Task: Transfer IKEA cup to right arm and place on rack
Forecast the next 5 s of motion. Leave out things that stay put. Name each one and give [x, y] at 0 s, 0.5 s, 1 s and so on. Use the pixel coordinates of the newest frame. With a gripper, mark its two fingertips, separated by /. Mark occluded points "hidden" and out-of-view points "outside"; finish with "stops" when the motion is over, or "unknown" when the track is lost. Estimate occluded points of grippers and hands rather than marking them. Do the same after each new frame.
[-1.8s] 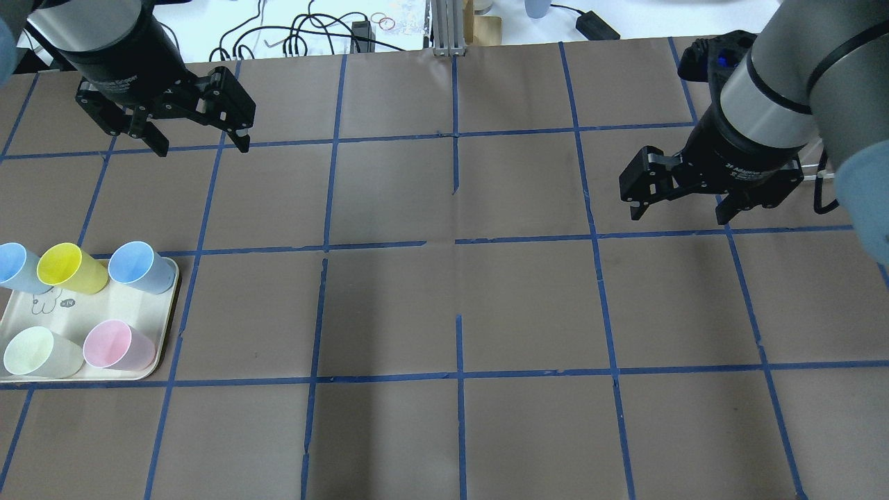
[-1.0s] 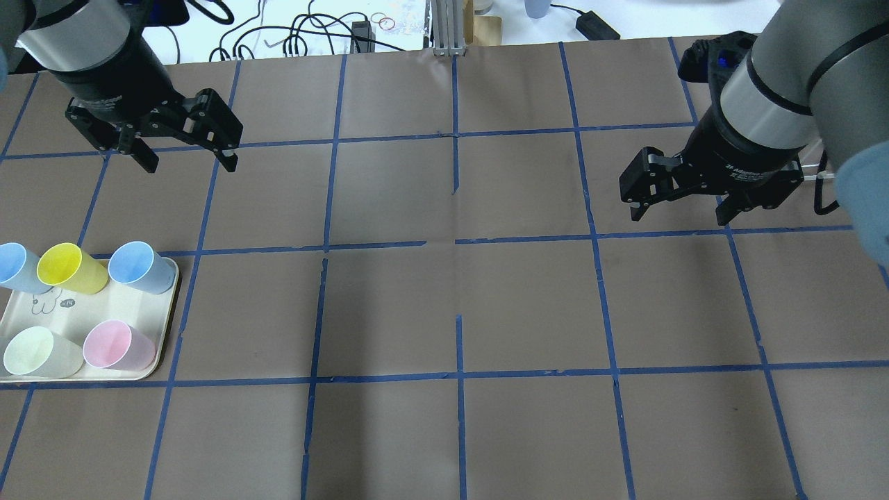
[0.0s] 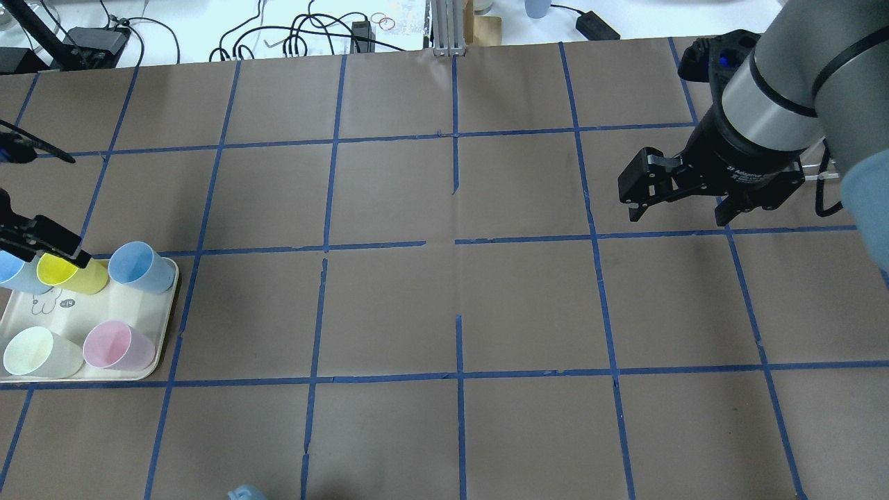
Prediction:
pink plastic cup: [119, 346] [119, 346] [119, 346] [119, 346] [119, 346] [119, 345] [108, 337] [98, 299] [180, 250] [291, 200] [383, 160]
robot's left gripper: [28, 265]/[78, 273] [47, 297]/[90, 311] [57, 314]/[96, 329] [57, 326]/[97, 342] [66, 331]/[98, 342] [86, 341]/[89, 342] [74, 335]/[75, 336] [53, 293]/[55, 293] [158, 251]/[158, 251] [267, 206]/[268, 206] [368, 171]/[368, 170]
robot's right gripper: [633, 215]/[711, 219] [606, 208]/[681, 217] [529, 181]/[593, 205] [510, 121]/[559, 169] [499, 70]/[525, 140] [502, 48]/[501, 130] stops

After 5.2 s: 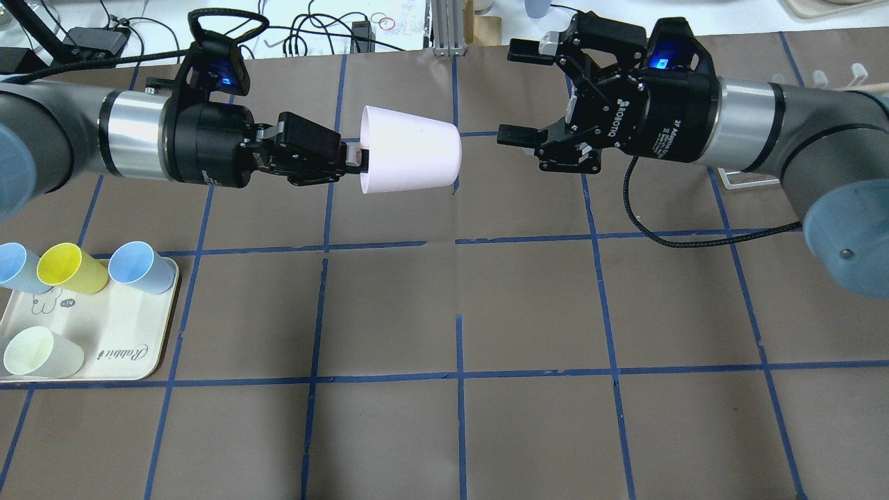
pink plastic cup: [408, 150] [453, 125] [470, 120] [472, 122] [471, 124] [471, 124] [471, 124] [471, 122] [473, 117] [510, 98] [574, 122]
robot's left gripper: [388, 164]/[388, 163] [433, 142]/[433, 141] [450, 138]/[450, 136] [451, 139]/[451, 138] [451, 140]/[451, 139] [451, 140]/[451, 139] [451, 141]/[451, 139] [451, 140]/[451, 139] [448, 148]/[450, 128] [424, 146]/[426, 102] [389, 156]/[398, 104]
robot's right gripper: [507, 53]/[497, 131] [505, 60]/[497, 136] [506, 58]/[496, 140] [503, 49]/[494, 139] [496, 64]/[490, 147] [490, 76]/[485, 146] [488, 79]/[484, 143] [490, 75]/[485, 140] [491, 73]/[487, 137] [526, 52]/[518, 117] [588, 62]/[587, 120]

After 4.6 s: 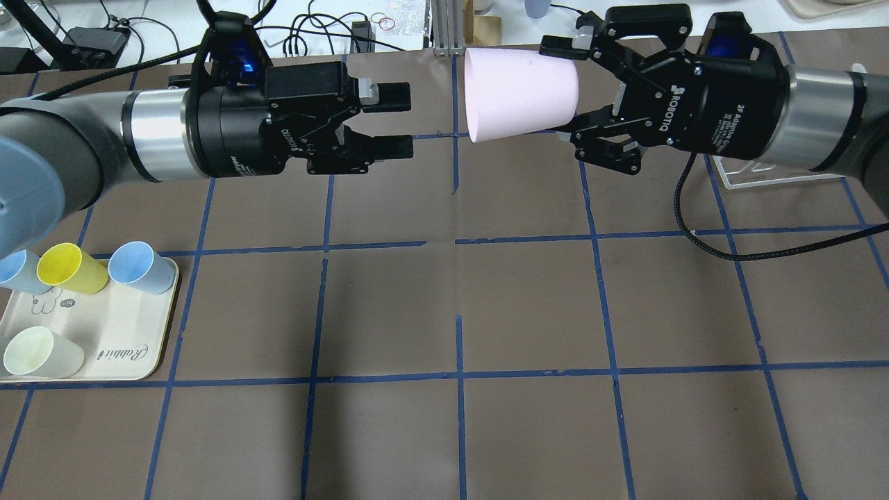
pink plastic cup: [520, 93] [591, 131] [663, 170] [724, 166] [781, 149] [826, 136] [836, 135] [836, 136] [830, 131] [824, 135] [816, 140]
robot's left gripper: [415, 144]/[416, 97] [379, 162]/[396, 113] [325, 193]/[368, 170] [243, 176]/[308, 180] [205, 153]/[281, 156] [174, 150]/[248, 149] [171, 161]/[245, 159] stops
robot's right gripper: [539, 51]/[531, 114] [602, 72]/[607, 126] [656, 127]/[685, 158] [724, 148]/[766, 149] [774, 135]/[820, 123] [805, 111]/[851, 101] [821, 116]/[864, 108] [821, 117]/[863, 111] [816, 113]/[857, 106] [811, 115]/[851, 108] [802, 123]/[840, 118]

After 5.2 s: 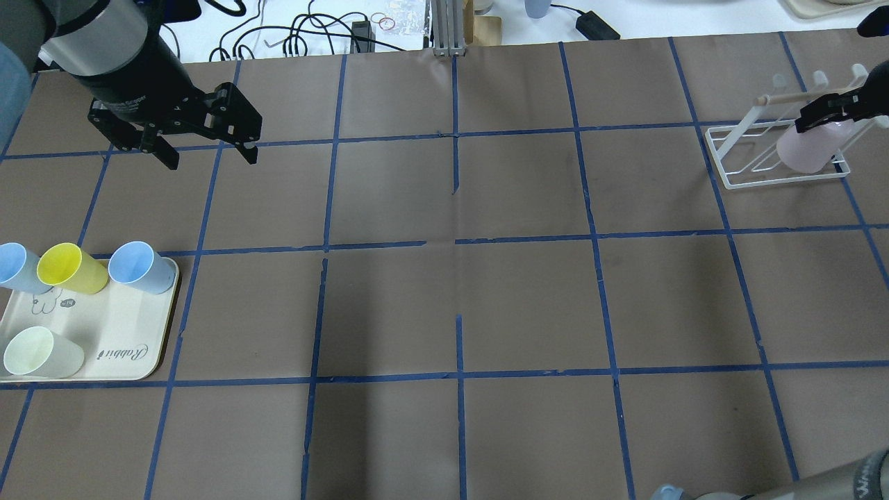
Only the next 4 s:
pink plastic cup: [813, 142] [805, 147] [800, 152] [794, 155] [789, 155] [788, 154] [788, 154] [788, 154] hidden
robot's right gripper: [800, 124]/[838, 119] [794, 129]/[831, 125] [788, 134]/[824, 131] [785, 137]/[821, 135] [782, 135]/[826, 133] [792, 128]/[848, 127] [810, 135]/[877, 135] [745, 160]/[820, 168] [657, 187]/[737, 193]

